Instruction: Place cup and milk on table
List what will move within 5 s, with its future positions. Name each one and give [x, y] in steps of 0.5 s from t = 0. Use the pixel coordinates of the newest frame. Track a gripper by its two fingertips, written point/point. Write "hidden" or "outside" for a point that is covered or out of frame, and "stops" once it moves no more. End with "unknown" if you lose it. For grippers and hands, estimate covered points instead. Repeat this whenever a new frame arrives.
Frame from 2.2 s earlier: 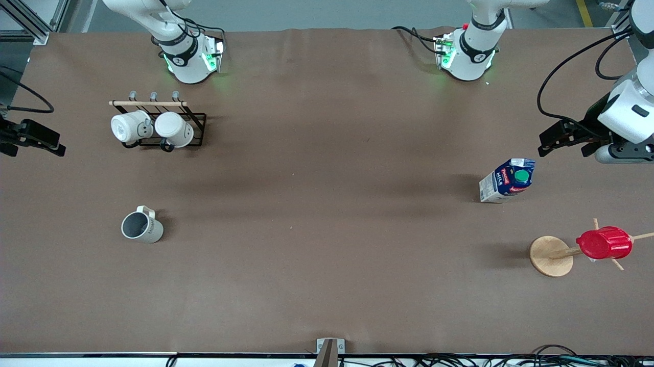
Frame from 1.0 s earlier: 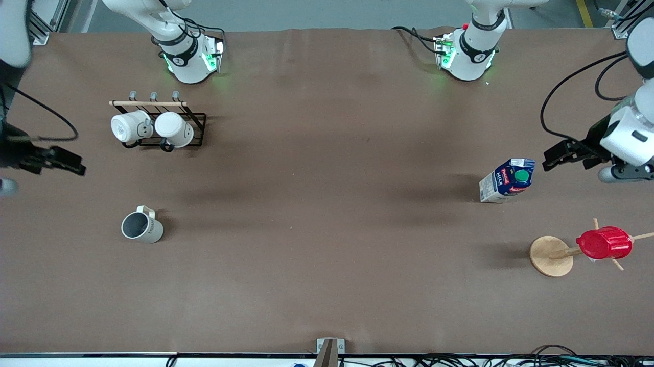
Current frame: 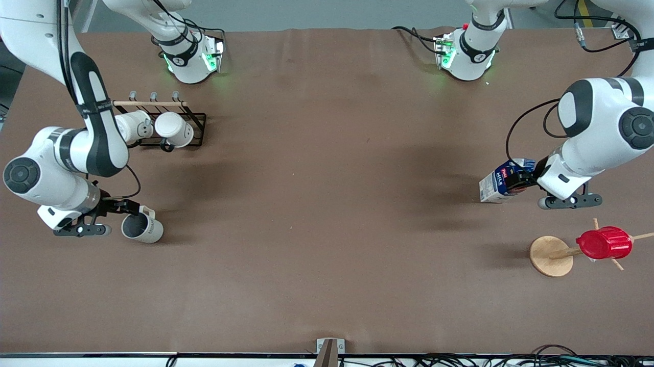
grey-white mug: [142, 225] [142, 225] [143, 224] [152, 218] [182, 201] [237, 188] [291, 174] [326, 166] stops
blue and white milk carton: [507, 180] [507, 180] [507, 181] [509, 184] [500, 187] [449, 184] [398, 182] [366, 177] [362, 174] [361, 171] hidden
robot's left gripper: [509, 188]/[539, 186] [503, 184]/[532, 182] [502, 183]/[528, 181] [515, 184]/[527, 183] [518, 186]/[531, 186] [475, 183]/[489, 184] [407, 182]/[420, 184] [364, 169]/[376, 170] [360, 173]/[371, 173] stops
robot's right gripper: [106, 213]/[135, 212] [115, 220]/[142, 220] [127, 225]/[137, 225] [135, 221]/[136, 221] [171, 200]/[172, 200] [259, 174]/[260, 174] [302, 167]/[303, 167] [316, 164]/[317, 164] [315, 165]/[318, 165] [299, 167]/[322, 169] [220, 177]/[253, 182]

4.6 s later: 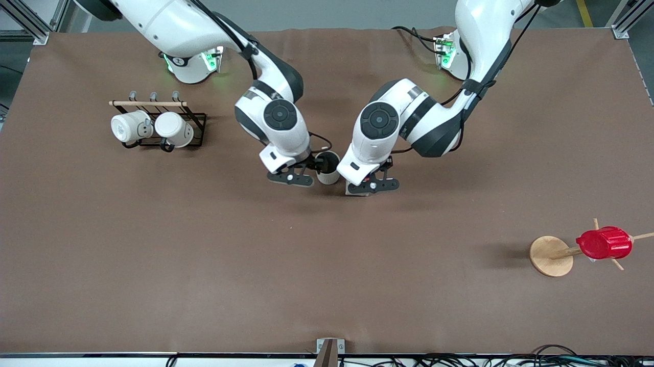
robot's left gripper: [358, 173]/[369, 172] [357, 173]/[368, 171] [356, 164]/[367, 163] [356, 163]/[367, 162] [353, 163]/[365, 162] [346, 165]/[372, 163] [366, 169]/[400, 164] [427, 181]/[462, 173] [473, 163]/[513, 157] [531, 152]/[573, 153] [529, 139]/[570, 141]
robot's right gripper: [292, 168]/[318, 171] [199, 178]/[233, 183] [63, 168]/[101, 172] [11, 150]/[55, 152] [23, 147]/[66, 151] stops

